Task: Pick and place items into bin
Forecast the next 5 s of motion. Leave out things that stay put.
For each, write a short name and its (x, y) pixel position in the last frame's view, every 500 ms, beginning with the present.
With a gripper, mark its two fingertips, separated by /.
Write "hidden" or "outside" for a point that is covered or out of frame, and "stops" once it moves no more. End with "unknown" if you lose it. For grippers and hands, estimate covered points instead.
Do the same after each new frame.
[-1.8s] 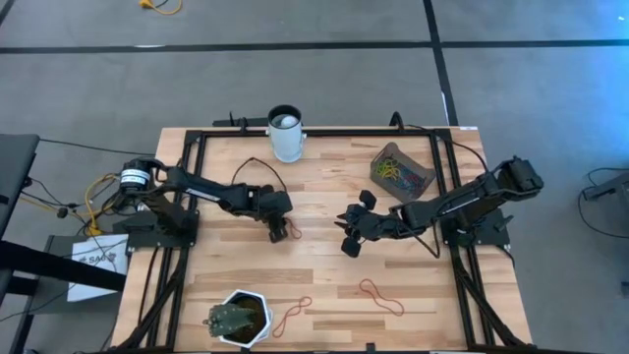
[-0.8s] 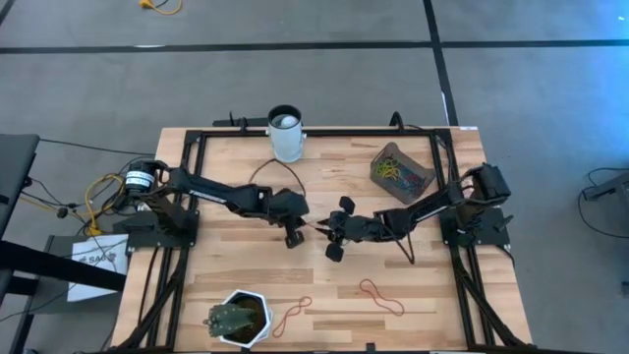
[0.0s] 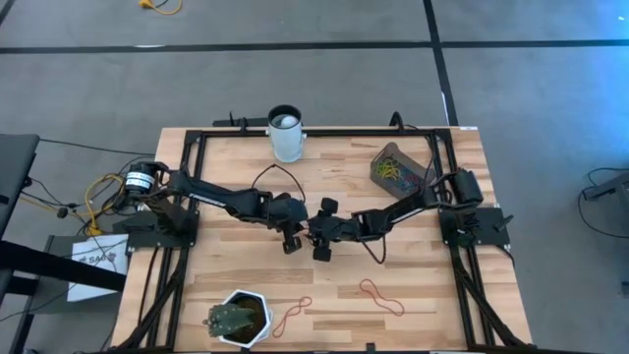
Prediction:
red rubber band: (307, 230) (307, 231) (310, 230) (314, 228) hidden hidden hidden hidden hidden (410, 180) (410, 180)
robot's left gripper: (302, 229)/(302, 229) (306, 230)/(306, 230) (302, 226)/(302, 228) (298, 210)/(302, 219) (288, 204)/(291, 212) (288, 203)/(292, 211) (288, 203)/(292, 210) (288, 202)/(292, 210) (288, 204)/(292, 211) (299, 232)/(299, 241) (307, 258)/(305, 267)
robot's right gripper: (305, 235)/(307, 223) (305, 234)/(306, 228) (305, 230)/(305, 230) (318, 218)/(318, 218) (372, 186)/(372, 186) (412, 169)/(412, 169) (412, 181)/(412, 181) (409, 180)/(413, 179) (402, 172)/(406, 169) (381, 236)/(381, 231) (371, 272)/(372, 267)

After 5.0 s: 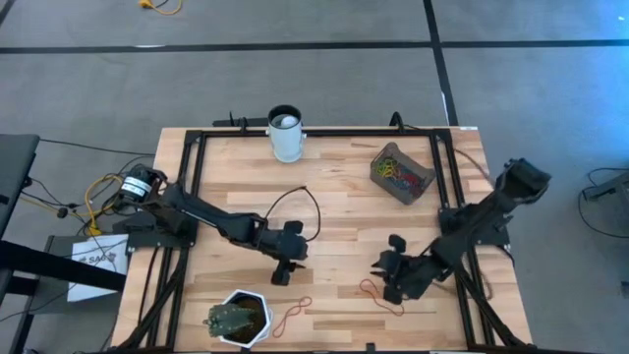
robot's right gripper: (371, 272)/(372, 267) (368, 284)/(368, 279) (368, 279)/(368, 275) (366, 275)/(367, 272) (366, 279)/(366, 279) (379, 242)/(379, 242) (418, 159)/(418, 159) (415, 158)/(415, 157) (409, 162)/(409, 162) (405, 171)/(406, 170) (396, 162)/(399, 159)

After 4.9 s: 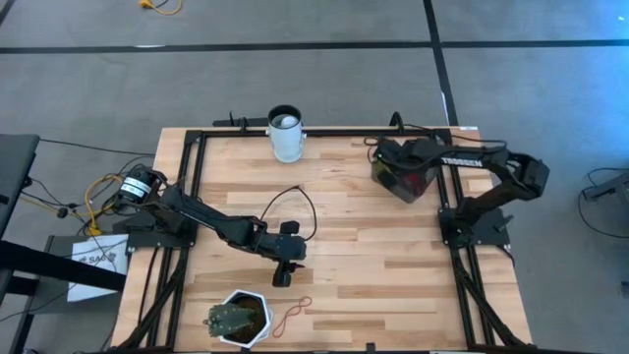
red rubber band: (292, 315) (292, 315) (292, 315) (292, 315) (292, 315) (292, 315) (292, 315) (291, 315) (303, 288) (334, 225) (370, 186)
robot's left gripper: (305, 257)/(304, 266) (307, 281)/(304, 290) (308, 283)/(305, 292) (308, 290)/(305, 299) (308, 296)/(306, 304) (301, 292)/(300, 302) (296, 292)/(296, 301) (297, 296)/(297, 297) (300, 257)/(300, 257) (343, 192)/(343, 192) (393, 152)/(393, 152)
robot's right gripper: (400, 167)/(403, 164) (366, 164)/(369, 160) (348, 206)/(350, 201) (341, 198)/(342, 193) (341, 203)/(342, 198) (342, 213)/(343, 208) (342, 218)/(342, 213) (342, 220)/(343, 214) (354, 221)/(354, 215) (388, 250)/(387, 245) (395, 271)/(394, 266)

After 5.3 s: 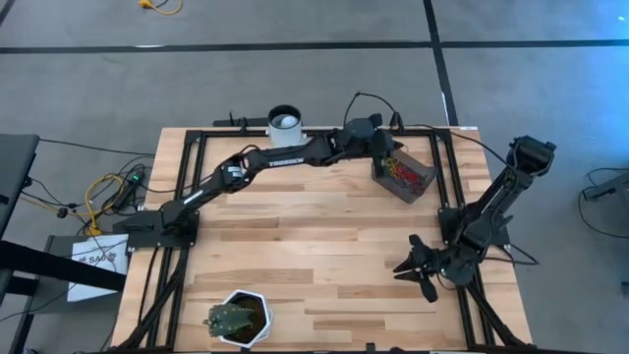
robot's left gripper: (402, 145)/(402, 145) (389, 152)/(389, 152) (380, 146)/(380, 146) (387, 150)/(387, 150) (385, 158)/(385, 158) (384, 155)/(386, 161) (373, 141)/(375, 147) (291, 150)/(291, 158) (220, 184)/(220, 193) (233, 236)/(231, 243) (238, 228)/(237, 235)
robot's right gripper: (394, 277)/(393, 272) (395, 281)/(394, 276) (395, 282)/(394, 277) (396, 283)/(395, 278) (396, 283)/(395, 278) (396, 283)/(395, 278) (403, 278)/(400, 272) (406, 238)/(404, 232) (396, 232)/(394, 226) stops

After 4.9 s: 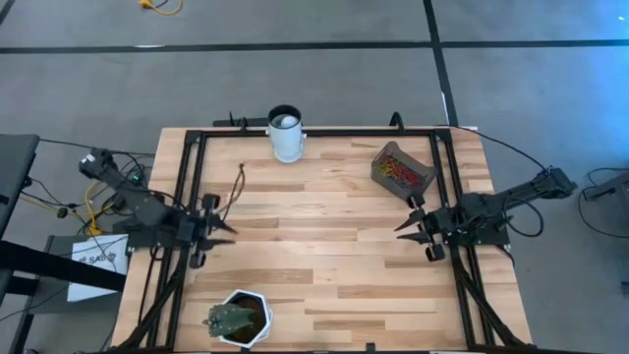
robot's left gripper: (238, 237)/(236, 244) (230, 216)/(229, 223) (237, 219)/(236, 226) (241, 222)/(239, 229) stops
robot's right gripper: (397, 238)/(395, 232) (393, 216)/(392, 210) (392, 216)/(391, 210) (390, 219)/(389, 213) stops

